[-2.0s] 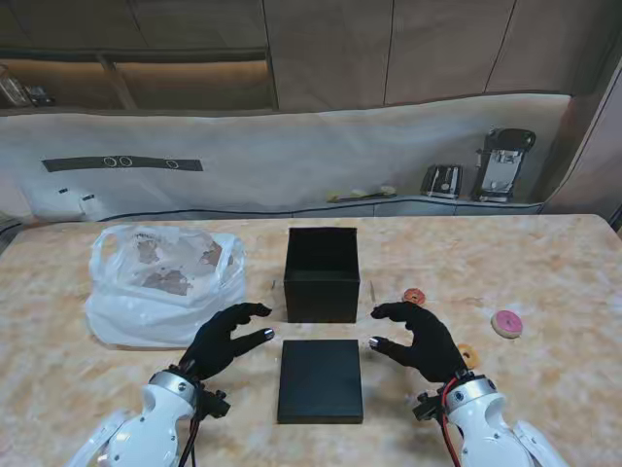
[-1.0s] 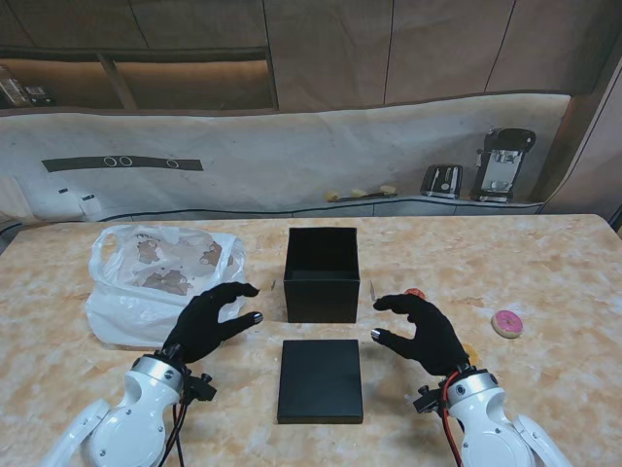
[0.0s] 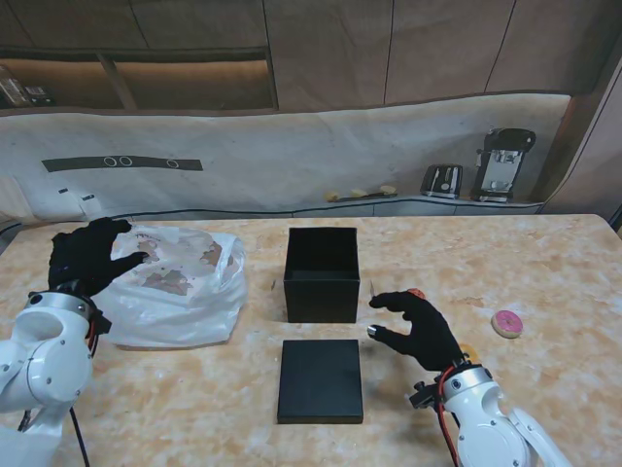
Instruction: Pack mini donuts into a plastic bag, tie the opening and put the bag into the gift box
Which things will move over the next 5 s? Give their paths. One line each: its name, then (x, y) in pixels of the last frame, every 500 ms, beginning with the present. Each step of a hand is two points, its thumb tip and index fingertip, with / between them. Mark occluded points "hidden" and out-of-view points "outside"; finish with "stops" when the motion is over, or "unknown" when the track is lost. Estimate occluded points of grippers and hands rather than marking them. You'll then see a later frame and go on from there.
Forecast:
white plastic bag with bear print: (165, 286) (165, 286) (165, 286) (168, 286) (174, 288) (177, 291) (180, 293) (181, 289) (179, 281) (178, 271) (178, 257)
left hand: (147, 256)/(130, 227) (115, 253)/(84, 223) (115, 257)/(80, 238) (127, 268)/(95, 254) (129, 274)/(103, 262) (127, 279)/(106, 268) (125, 283)/(109, 274) (111, 275)/(100, 264) (100, 266)/(94, 251) (94, 256)/(86, 237) (90, 245)/(76, 223)

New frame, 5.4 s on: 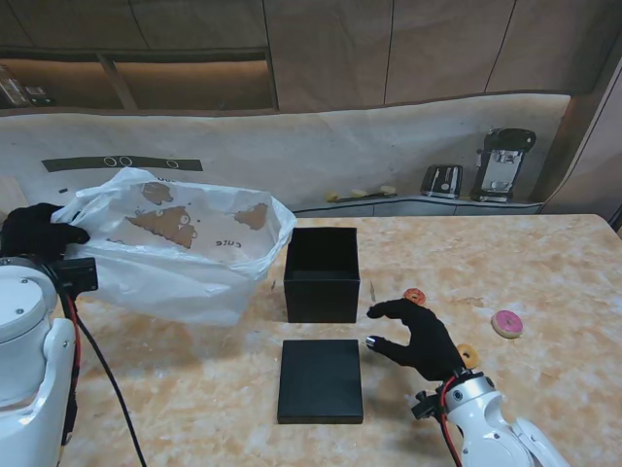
white plastic bag with bear print: (177, 247) (202, 251) (232, 275) (270, 300) (299, 318) (319, 333) (322, 341) (321, 347) (321, 350) (322, 354) (324, 356)
left hand: (87, 236)/(68, 211) (109, 242)/(95, 218) (136, 265)/(124, 241) (176, 289)/(165, 267) (207, 307)/(195, 285) (230, 325)/(218, 304) (239, 338)/(227, 319) (246, 343)/(230, 326) (250, 346)/(232, 327) (253, 346)/(235, 325) (254, 348)/(237, 326)
right hand: (366, 341)/(368, 314) (368, 341)/(369, 314) (377, 337)/(380, 308) (389, 333)/(391, 305) (402, 334)/(406, 305) (412, 336)/(417, 305) (414, 338)/(419, 307) (412, 339)/(418, 309) (429, 342)/(433, 311) (448, 354)/(449, 320) (454, 363)/(453, 328)

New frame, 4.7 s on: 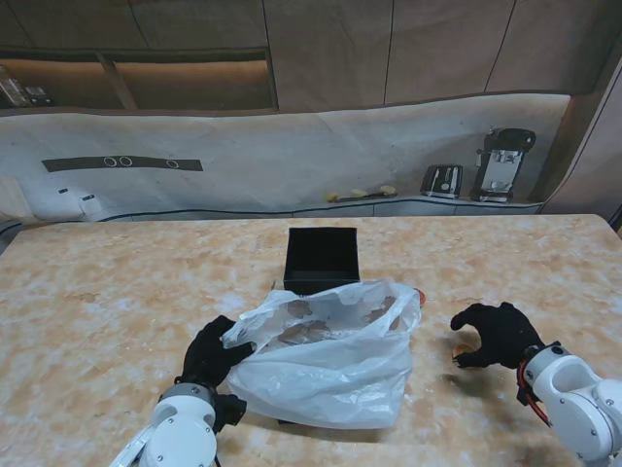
white plastic bag with bear print: (324, 355) (324, 357) (324, 359) (324, 361) (324, 362) (325, 362) stops
orange-glazed mini donut: (466, 356) (466, 356) (464, 354) (464, 354) (464, 356) (461, 337) (425, 309) (364, 289) (346, 315) (336, 323) (334, 335)
right hand: (454, 361)/(453, 326) (455, 364)/(454, 330) (449, 370)/(449, 339) (452, 371)/(449, 344) (457, 370)/(451, 348) (455, 349)/(448, 330) (419, 322)/(411, 302) (359, 304)/(347, 280) (345, 332)/(327, 313) (336, 338)/(318, 320) (340, 328)/(317, 303)

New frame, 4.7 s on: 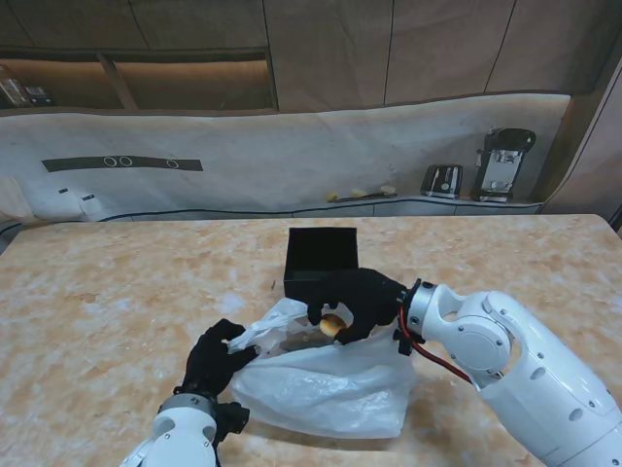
orange-glazed mini donut: (332, 326) (335, 342) stops
pink-frosted mini donut: hidden hidden hidden (506, 324) (506, 324) (506, 324) (506, 324) (506, 324) (506, 325) (497, 311) (468, 286)
left hand: (259, 349)/(246, 329) (259, 349)/(246, 329) (259, 349)/(247, 329) (259, 340)/(247, 323) stops
right hand: (336, 340)/(313, 321) (344, 318)/(321, 287) (397, 293)/(383, 259) (454, 304)/(446, 271) (479, 316)/(474, 285) (484, 327)/(486, 294) (487, 336)/(496, 302) (493, 338)/(500, 308) (498, 338)/(501, 312) (492, 325)/(490, 299) (464, 301)/(458, 272)

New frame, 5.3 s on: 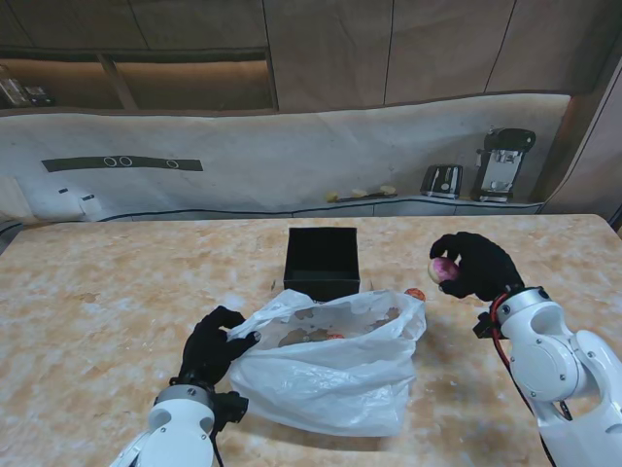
pink-frosted mini donut: (443, 271) (375, 278) (340, 296) (333, 311) hidden hidden hidden hidden hidden hidden hidden
right hand: (440, 286)/(431, 256) (376, 293)/(361, 263) (342, 312)/(325, 283) (336, 327)/(316, 299) (342, 328)/(315, 292) (362, 294)/(346, 258) (400, 289)/(394, 259) (413, 298)/(410, 273) (420, 310)/(412, 288) (419, 310)/(406, 288) (416, 307)/(402, 285)

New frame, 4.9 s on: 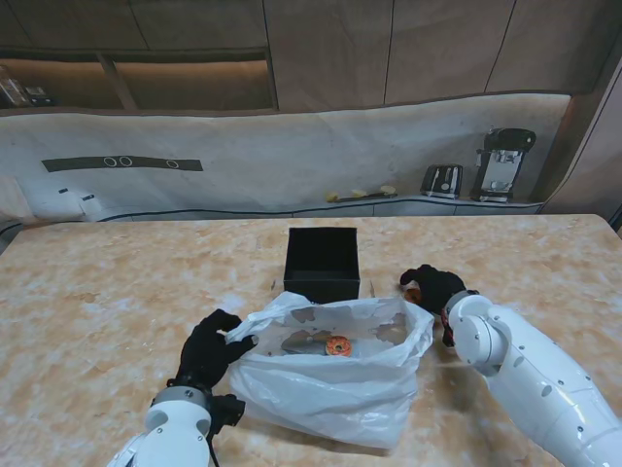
orange-glazed mini donut: (414, 297) (414, 297) (414, 297) (416, 298) (419, 300) (416, 274) (387, 278) (372, 298) (368, 316) (368, 344) hidden
right hand: (416, 307)/(401, 284) (414, 306)/(402, 287) (415, 306)/(403, 293) (418, 308)/(406, 298) (422, 309)/(412, 296) (415, 286)/(406, 267) (386, 289)/(374, 272) (373, 311)/(359, 291) (371, 331)/(353, 308) (373, 338)/(346, 310) (378, 319)/(364, 297)

